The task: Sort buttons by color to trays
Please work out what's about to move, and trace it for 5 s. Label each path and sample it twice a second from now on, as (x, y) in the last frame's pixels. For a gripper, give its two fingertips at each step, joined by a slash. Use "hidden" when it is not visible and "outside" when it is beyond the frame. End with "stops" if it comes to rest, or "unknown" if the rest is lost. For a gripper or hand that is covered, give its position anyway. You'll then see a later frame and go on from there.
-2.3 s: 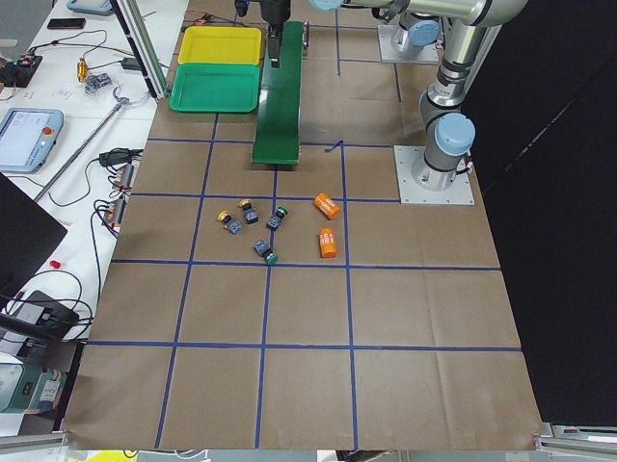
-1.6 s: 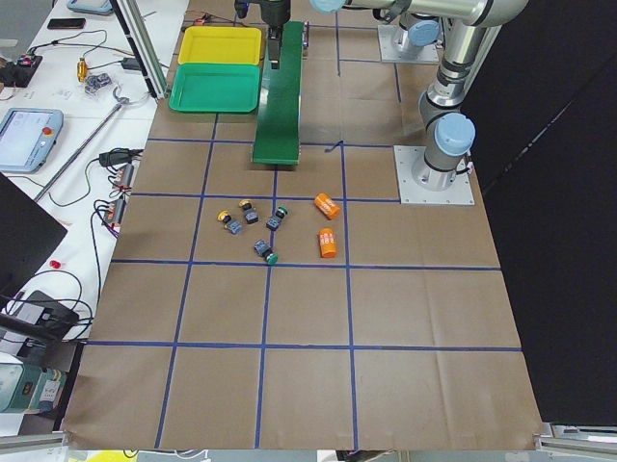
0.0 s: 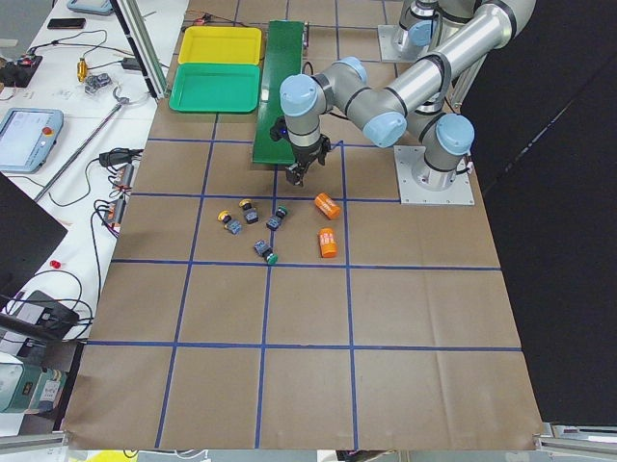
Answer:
orange cylinder: (327, 205) (326, 206) (326, 206) (325, 207) (312, 199) (292, 163) (284, 148) (281, 139) hidden hidden (280, 112)
robot's left gripper: (301, 184)/(321, 164) (310, 199)/(331, 185) (315, 208)/(334, 195) (317, 210)/(329, 202) (303, 203)/(315, 196) (283, 162)/(297, 158) (274, 140)/(287, 139) (275, 138)/(288, 137) (267, 148)/(293, 144) (282, 197)/(308, 185) (294, 234)/(321, 223)
robot's right gripper: outside outside outside outside outside outside (306, 3)/outside (300, 7)/(277, 5) (298, 7)/(275, 5) (299, 7)/(276, 5) (302, 10)/(279, 10)

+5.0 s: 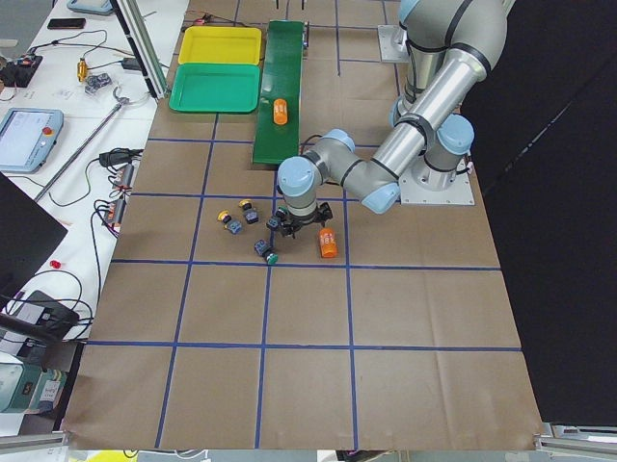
orange cylinder: (280, 112) (281, 102) (281, 94) (282, 85) hidden hidden hidden hidden (285, 46) (286, 39) (286, 32)
orange cylinder: (328, 243) (328, 243) (322, 242) (315, 241) (299, 204) (282, 161) (274, 134) (276, 127) (278, 120) (279, 112) (279, 104)
robot's left gripper: (295, 237)/(322, 226) (312, 251)/(338, 243) (316, 248)/(336, 243) (310, 245)/(325, 242) (277, 198)/(293, 197) (267, 150)/(281, 149) (271, 143)/(284, 142) (264, 145)/(287, 143) (262, 176)/(289, 169) (252, 211)/(279, 200) (248, 244)/(273, 230)

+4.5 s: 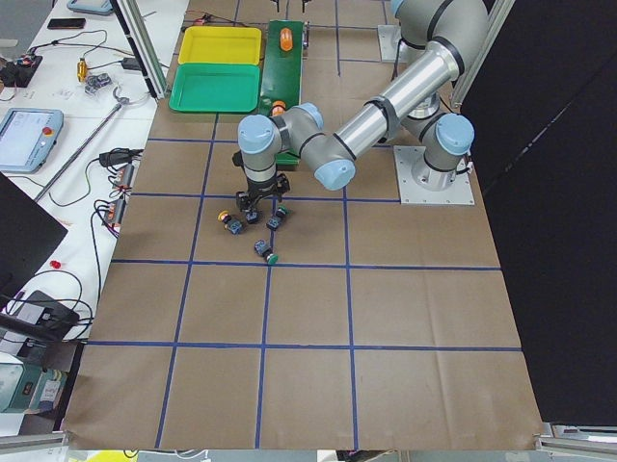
orange cylinder: (286, 38) (286, 32) (287, 26) (288, 21) (289, 16) (289, 12) (291, 12) (296, 12) (299, 13) stops
orange cylinder: (279, 112) (279, 103) (280, 97) hidden hidden hidden hidden (283, 53) (284, 48) (284, 42) hidden
green push button: (265, 252) (265, 252) (265, 244) (263, 214) (262, 185) (262, 156) (274, 140) (278, 131) (279, 122) (281, 113) (281, 104)
robot's left gripper: (252, 213)/(278, 201) (249, 244)/(273, 230) (255, 257)/(277, 242) (260, 254)/(273, 246) (259, 215)/(271, 210) (258, 154)/(270, 153) (272, 139)/(283, 139) (265, 139)/(288, 138) (256, 171)/(282, 164) (266, 207)/(292, 204) (267, 217)/(291, 221)
robot's right gripper: (303, 14)/(280, 13) (303, 14)/(280, 13) (303, 15)/(280, 14) (305, 16)/(282, 16) (305, 16)/(282, 16) (305, 16)/(282, 16) (305, 16)/(282, 16) (305, 16)/(282, 16) (305, 16)/(282, 16) (302, 20)/(279, 19) (296, 39)/(273, 38)

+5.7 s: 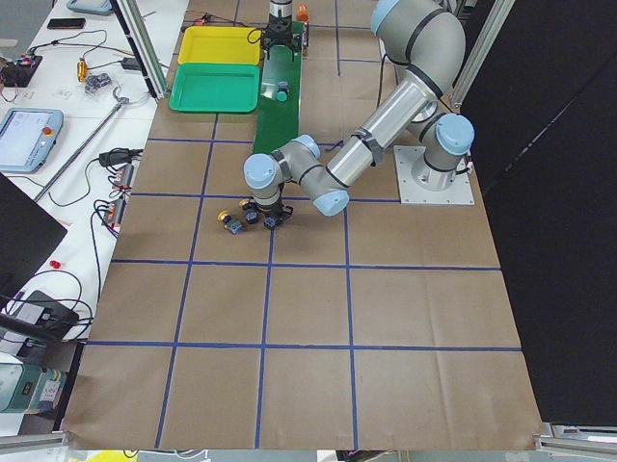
green push button: (282, 91) (283, 84) hidden hidden hidden (258, 47) (251, 58) (242, 72) (233, 87) (230, 91) (230, 91)
green push button: (273, 218) (274, 188) (274, 163) (273, 140) hidden hidden hidden hidden (278, 92) (278, 89) hidden
yellow push button: (249, 212) (249, 212) (249, 212) (249, 212) (249, 212) (249, 212) (249, 212) (250, 212) (250, 212) (253, 197) (264, 156)
robot's left gripper: (268, 216)/(280, 219) (270, 196)/(281, 196) (269, 151)/(280, 150) (268, 140)/(278, 139) (256, 144)/(280, 140) (239, 171)/(265, 163) (238, 201)/(263, 191) (240, 213)/(263, 202) (244, 215)/(261, 207) (247, 206)/(259, 201) (258, 157)/(270, 154)
robot's right gripper: (293, 61)/(271, 59) (295, 78)/(273, 76) (294, 77)/(272, 74) (289, 72)/(274, 70) (283, 62)/(273, 61) (270, 54)/(260, 52) (243, 69)/(233, 66) (245, 71)/(224, 67) (269, 53)/(246, 52) (283, 52)/(261, 52) (286, 69)/(264, 67)

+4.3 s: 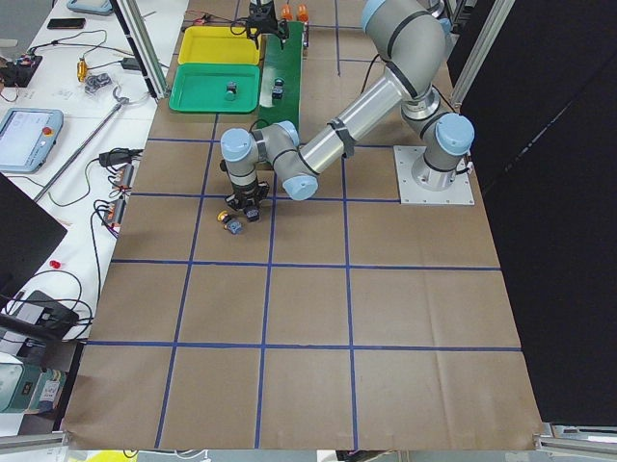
green push button: (278, 89) hidden hidden hidden hidden hidden (243, 55) (245, 70) (246, 85) hidden hidden
yellow push button: (250, 210) (261, 169) (273, 136) (279, 134) hidden hidden hidden hidden (283, 89) hidden hidden
yellow push button: (229, 222) (229, 222) (229, 222) (229, 222) (229, 222) (229, 222) (230, 223) (230, 223) (230, 223) (239, 193) (252, 159)
robot's left gripper: (246, 212)/(257, 207) (255, 173)/(267, 169) (269, 139)/(281, 137) (272, 137)/(288, 135) (261, 151)/(286, 145) (243, 187)/(268, 176) (217, 216)/(241, 202) (214, 228)/(236, 214) (223, 228)/(239, 218) (230, 206)/(240, 200) (252, 155)/(264, 151)
robot's right gripper: (282, 50)/(259, 50) (284, 65)/(262, 63) (289, 76)/(267, 74) (285, 68)/(269, 66) (280, 57)/(270, 56) (264, 49)/(254, 46) (245, 64)/(234, 62) (255, 66)/(233, 62) (275, 51)/(254, 50) (292, 50)/(270, 48) (295, 66)/(273, 63)

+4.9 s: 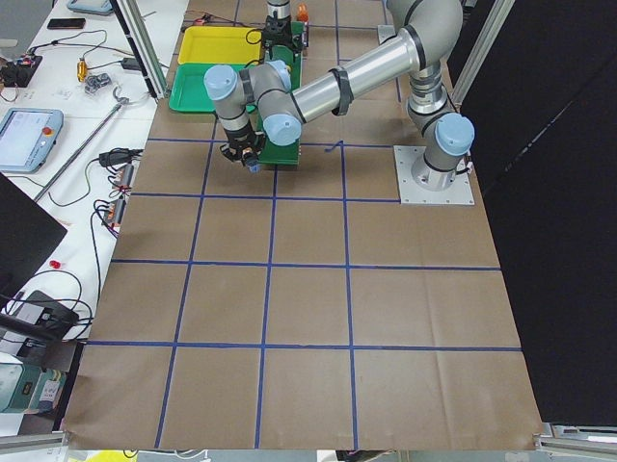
yellow push button: hidden hidden hidden hidden hidden (243, 43) (236, 55) stops
yellow push button: (250, 162) (259, 151) (269, 140) (273, 130) (274, 122) (275, 114) (276, 105) (278, 96) (278, 88) (279, 81) (280, 74)
robot's left gripper: (245, 165)/(257, 160) (263, 136)/(275, 134) (269, 132)/(280, 132) (268, 138)/(282, 137) (266, 119)/(292, 115) (275, 90)/(300, 78) (275, 80)/(288, 62) (275, 74)/(280, 55) stops
robot's right gripper: (294, 63)/(273, 60) (295, 67)/(274, 65) (294, 62)/(275, 61) (286, 52)/(276, 51) (271, 36)/(262, 34) (246, 39)/(237, 37) (249, 35)/(230, 32) (275, 29)/(253, 29) (291, 45)/(269, 44) (289, 68)/(267, 65) (294, 74)/(273, 73)

